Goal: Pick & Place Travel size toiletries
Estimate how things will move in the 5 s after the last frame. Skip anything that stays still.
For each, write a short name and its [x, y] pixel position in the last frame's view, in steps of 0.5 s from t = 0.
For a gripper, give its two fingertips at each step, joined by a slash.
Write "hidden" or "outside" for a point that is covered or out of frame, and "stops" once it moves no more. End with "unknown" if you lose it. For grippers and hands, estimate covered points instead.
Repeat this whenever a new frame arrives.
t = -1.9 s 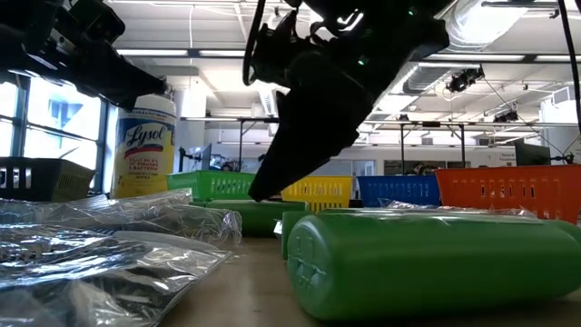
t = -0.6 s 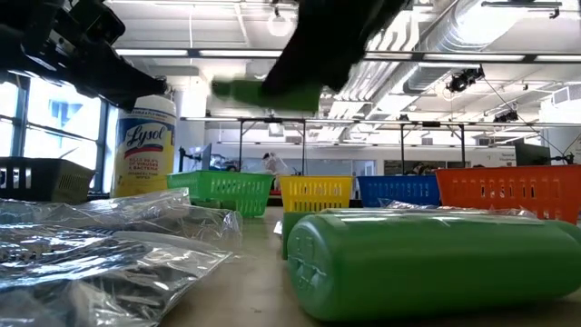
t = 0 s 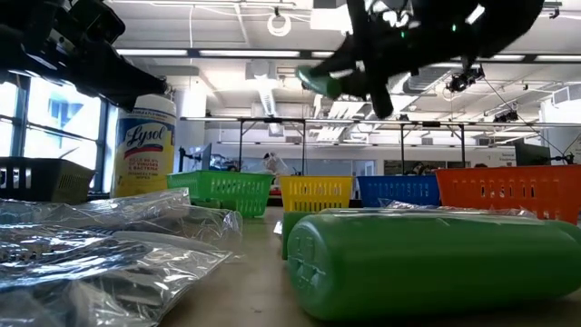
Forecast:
small green bottle: [320, 81] [325, 138] [321, 160] [317, 182] [313, 203] stops
robot's left gripper: [165, 85]/[165, 85] [166, 83]/[166, 83] [166, 83]/[166, 83] [166, 83]/[166, 83] [165, 87]/[165, 87] [164, 90]/[164, 90] [165, 88]/[165, 88] [165, 89]/[165, 89] [164, 91]/[164, 91] [165, 84]/[165, 84] [157, 50]/[142, 41]
robot's right gripper: [310, 75]/[315, 87] [312, 136]/[322, 143] [301, 172]/[313, 175] [297, 181]/[313, 185] [289, 134]/[310, 139] outside outside [442, 28]/[442, 28] [449, 23]/[449, 23] stops

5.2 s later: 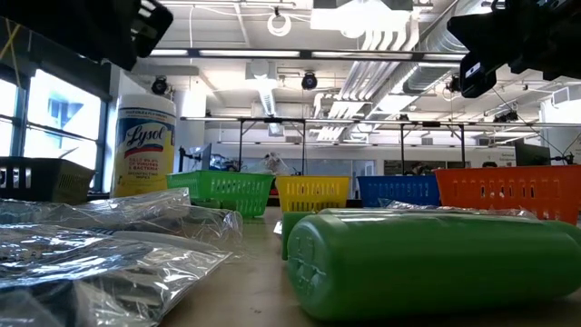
toothbrush in clear wrapper: [134, 238] [134, 238] [134, 238] [138, 209] [141, 176] [156, 95] [210, 21] [244, 86] [232, 143] [236, 161] [237, 167]
robot's left gripper: [143, 61]/[119, 53] [163, 137]/[130, 139] [182, 186]/[126, 190] [179, 239]/[103, 254] [151, 242]/[144, 243] [180, 4]/[174, 1] outside [262, 69]/[260, 68] [249, 134]/[248, 133] [247, 161]/[244, 160] [251, 154]/[239, 150]
robot's right gripper: [449, 25]/[448, 25] [449, 25]/[448, 25] [449, 25]/[448, 25] [449, 25]/[448, 25] [449, 25]/[448, 25] [449, 25]/[448, 25] [449, 25]/[448, 25] [448, 32]/[447, 32] [440, 39]/[440, 39] stops

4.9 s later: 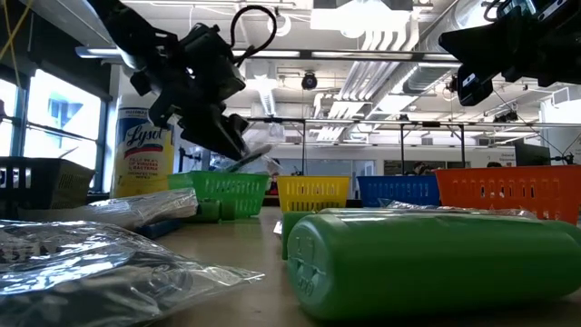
clear bag of white cotton items: [109, 213] [109, 213] [109, 213] [109, 213] [109, 213] [109, 210] [109, 206] [109, 203] [105, 94] [100, 2] [74, 74]
robot's left gripper: [250, 160]/[240, 157] [250, 111]/[237, 103] [175, 56]/[174, 55] [170, 110]/[169, 110] [178, 131]/[159, 132] [164, 159]/[98, 177] [151, 208]/[93, 235] [124, 219]/[121, 220] [122, 66]/[122, 66] outside [99, 63]/[99, 62]

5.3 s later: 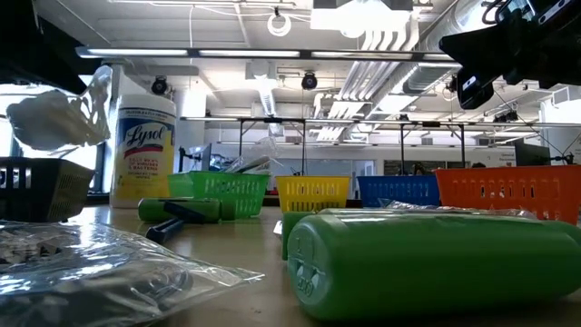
clear bag of white cotton items: [59, 117] [48, 130] [37, 142] [25, 154] [24, 158] stops
robot's left gripper: [90, 85]/[90, 85] [51, 92]/[51, 92] [36, 130]/[36, 130] [36, 133]/[21, 132] [83, 10]/[69, 1] outside [181, 18]/[181, 18] [169, 74]/[169, 74] [162, 103]/[162, 103] stops

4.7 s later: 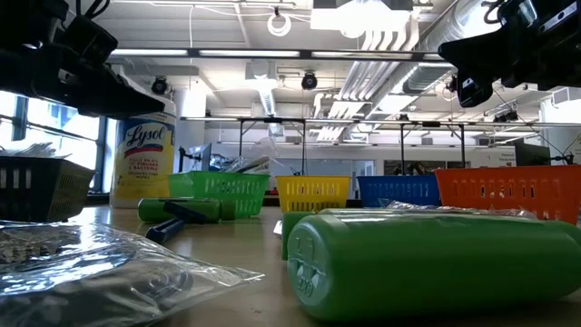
robot's right gripper: [440, 51]/[439, 51] [443, 40]/[442, 40] [412, 55]/[412, 55] [395, 59]/[395, 60] [383, 43]/[383, 43] [377, 24]/[377, 25] [343, 87]/[341, 90] [341, 167]/[326, 172] [360, 210]/[333, 208] [360, 240]/[335, 234] [344, 230]/[339, 229]

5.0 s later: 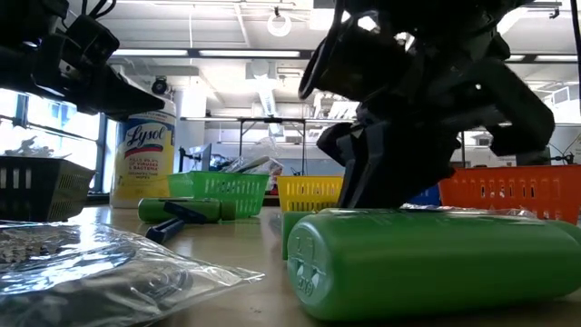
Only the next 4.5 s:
blue razor: [323, 230] [360, 33] hidden [462, 21] [459, 36] [433, 53] [410, 99] [402, 147] hidden hidden
robot's left gripper: [164, 104]/[164, 104] [163, 108]/[163, 108] [162, 110]/[162, 110] [163, 110]/[163, 110] [163, 110]/[163, 110] [163, 110]/[163, 110] [163, 110]/[163, 110] [162, 113]/[162, 113] stops
robot's right gripper: [344, 230]/[339, 229] [323, 9]/[318, 14] outside outside/[447, 3] [452, 23]/[449, 27] [418, 42]/[417, 44] [400, 101]/[399, 101] [400, 150]/[397, 148] [405, 174]/[401, 172] [407, 177]/[402, 175]

